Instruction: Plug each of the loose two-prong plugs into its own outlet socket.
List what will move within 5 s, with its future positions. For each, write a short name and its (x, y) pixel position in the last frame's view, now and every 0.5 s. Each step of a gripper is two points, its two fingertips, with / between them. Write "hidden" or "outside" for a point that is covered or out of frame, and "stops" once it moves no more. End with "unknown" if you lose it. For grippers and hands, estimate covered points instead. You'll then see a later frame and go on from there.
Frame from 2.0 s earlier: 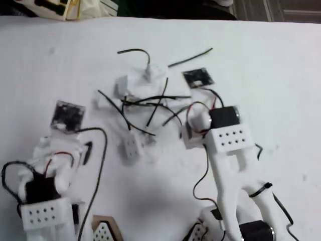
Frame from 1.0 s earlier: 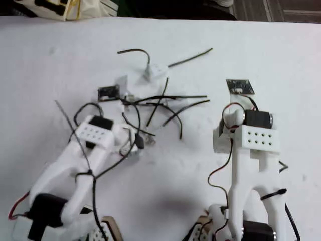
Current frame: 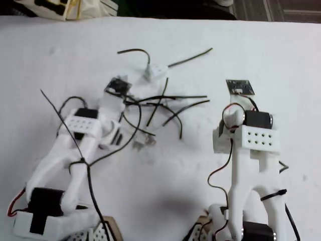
white outlet socket with black wire: (114, 140) (106, 136) (106, 136) (106, 136) hidden hidden (106, 136) stops
left gripper: (112, 132)/(122, 140) (103, 130)/(113, 140) (103, 130)/(113, 140) (103, 129)/(112, 140) (103, 129)/(116, 140) (102, 128)/(117, 138) (79, 131)/(90, 136) (66, 145)/(75, 147) (66, 154)/(75, 155) stops
right gripper: (220, 139)/(226, 139) (220, 139)/(226, 139) (219, 142)/(225, 142) (219, 143)/(225, 143) (219, 143)/(225, 143) (219, 143)/(225, 143) (196, 140)/(203, 139) (163, 135)/(172, 131) (149, 134)/(161, 130) (152, 136)/(164, 132) (160, 133)/(168, 130)

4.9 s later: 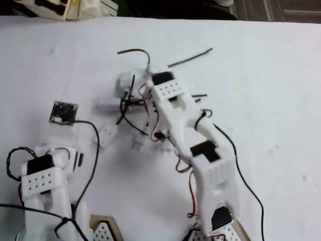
left gripper: (66, 154)/(75, 156) (66, 155)/(75, 156) (66, 155)/(75, 157) (66, 155)/(75, 157) (66, 155)/(75, 157) (66, 155)/(75, 157) (66, 155)/(75, 157) (66, 155)/(75, 157) (66, 153)/(75, 154) (64, 140)/(72, 141) (62, 127)/(69, 127)
right gripper: (157, 138)/(165, 134) (172, 127)/(178, 122) (199, 118)/(205, 113) (217, 115)/(224, 110) (189, 131)/(195, 127) (179, 138)/(185, 134) (176, 142)/(183, 139) (180, 148)/(186, 145) (188, 148)/(194, 145) (186, 145)/(193, 141) (184, 142)/(192, 137)

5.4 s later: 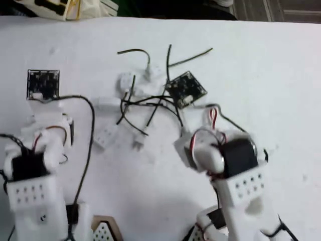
white two-prong plug with black wire: (186, 135) (160, 143) (143, 153) (135, 156) (129, 149) (123, 142) hidden hidden hidden hidden hidden
left gripper: (60, 116)/(67, 116) (91, 113)/(96, 113) (120, 123)/(124, 124) (113, 128)/(117, 130) (77, 124)/(82, 125) (42, 119)/(47, 119) (40, 139)/(44, 139) (39, 151)/(44, 150) stops
right gripper: (183, 140)/(191, 134) (154, 147)/(165, 140) (137, 155)/(148, 147) (129, 159)/(140, 150) (123, 152)/(133, 145) (117, 146)/(127, 139) (107, 142)/(115, 136) (101, 140)/(107, 134) (101, 140)/(108, 134) (103, 142)/(109, 136) (108, 147)/(115, 141)

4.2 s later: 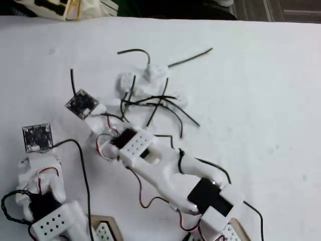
left gripper: (41, 151)/(46, 150) (41, 151)/(46, 150) (41, 151)/(46, 150) (42, 150)/(47, 150) (44, 150)/(49, 150) (45, 150)/(50, 150) (45, 150)/(50, 150) (45, 150)/(50, 150) (46, 150)/(51, 150) stops
right gripper: (101, 141)/(108, 135) (105, 144)/(112, 138) (109, 149)/(115, 143) (110, 150)/(116, 144) (110, 148)/(116, 142) (135, 131)/(143, 126) (168, 111)/(177, 107) (200, 90)/(210, 87) (174, 99)/(184, 95) (148, 108)/(158, 103) (133, 115)/(143, 109)

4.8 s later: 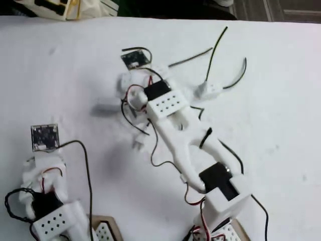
white two-prong plug with black wire: (140, 140) (141, 140) (142, 141) (143, 142) (143, 142) (161, 148) (178, 154) (184, 156) hidden (184, 155) (185, 155)
right gripper: (133, 113)/(142, 108) (134, 117)/(144, 112) (136, 120)/(146, 115) (137, 124)/(148, 119) (138, 138)/(149, 134) (155, 137)/(164, 133) (172, 137)/(179, 133) (177, 146)/(185, 142) (173, 153)/(184, 148) (174, 153)/(185, 148) (176, 154)/(186, 148)

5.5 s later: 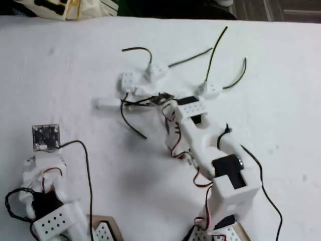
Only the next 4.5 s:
white two-prong plug with black wire: (187, 156) (188, 153) (188, 151) (187, 151) hidden hidden (181, 155) hidden (190, 150) (189, 148)
right gripper: (179, 155)/(187, 150) (181, 153)/(189, 148) (182, 151)/(190, 146) (180, 149)/(189, 143) (177, 149)/(186, 143) (178, 150)/(187, 144) (174, 153)/(182, 147) (177, 143)/(184, 137) (183, 139)/(190, 134) (184, 148)/(192, 142)

